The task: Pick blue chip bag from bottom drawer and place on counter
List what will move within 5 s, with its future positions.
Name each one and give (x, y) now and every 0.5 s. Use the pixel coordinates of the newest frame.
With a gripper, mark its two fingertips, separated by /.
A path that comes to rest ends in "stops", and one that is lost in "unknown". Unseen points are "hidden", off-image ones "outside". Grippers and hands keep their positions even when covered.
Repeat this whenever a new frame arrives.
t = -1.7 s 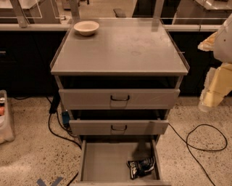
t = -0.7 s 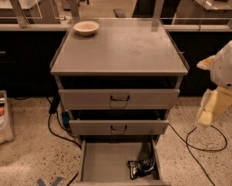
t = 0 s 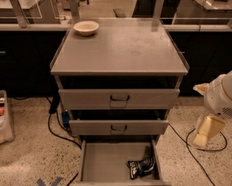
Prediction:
gripper with yellow fingers: (196, 146)/(194, 88) (189, 150)/(189, 94) (180, 157)/(182, 105) (171, 166)/(174, 117) (165, 170)/(169, 123) (161, 173)/(164, 126) (157, 175)/(159, 129) (149, 179)/(152, 136) (146, 179)/(150, 139) (146, 180)/(149, 140) (142, 181)/(145, 143)

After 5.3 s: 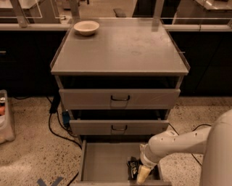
gripper with yellow fingers: (140, 183)/(141, 145) (139, 184)/(140, 147) (142, 185)/(144, 149) (144, 185)/(146, 150) (143, 185)/(146, 152) (142, 185)/(144, 155) (141, 185)/(144, 157) (141, 185)/(143, 155) (141, 183)/(142, 152) stops

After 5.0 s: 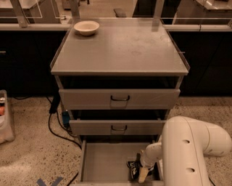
blue chip bag: (141, 168) (141, 168) (141, 168) (141, 168) (141, 168) (141, 168) (140, 167) (141, 166) (141, 166) (141, 165) (142, 161)
gripper with yellow fingers: (141, 182)/(141, 150) (141, 181)/(142, 150) (142, 179)/(142, 149) (141, 177)/(142, 148) (141, 178)/(141, 150) (142, 177)/(140, 154) (141, 173)/(140, 159) (141, 171)/(140, 161) (141, 170)/(140, 162) (141, 167)/(140, 162) (141, 164)/(140, 159)

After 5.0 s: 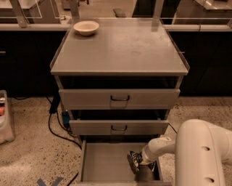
blue chip bag: (142, 161) (142, 158) (140, 155) (139, 149) (138, 140) (136, 134) (134, 122) (132, 109) (132, 106) (129, 86) (126, 66)
gripper with yellow fingers: (141, 164)/(140, 159) (140, 161)/(139, 155) (139, 157)/(138, 151) (138, 151)/(137, 144) (137, 142)/(136, 135) (135, 137)/(133, 129) (133, 126)/(131, 116) (132, 113)/(129, 103) (132, 110)/(129, 100) (130, 90)/(126, 79) (128, 70)/(123, 58)

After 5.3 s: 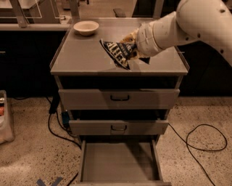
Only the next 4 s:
blue chip bag: (124, 53) (120, 45) (117, 36) (117, 45) (117, 51) (117, 51) (118, 50) (119, 48) (120, 46)
gripper with yellow fingers: (127, 57)/(121, 44) (123, 48)/(118, 37) (119, 39)/(114, 29) (119, 48)/(115, 37) (119, 54)/(115, 44) (119, 54)/(115, 44) (120, 50)/(116, 39) (121, 42)/(118, 32) (122, 35)/(119, 25)

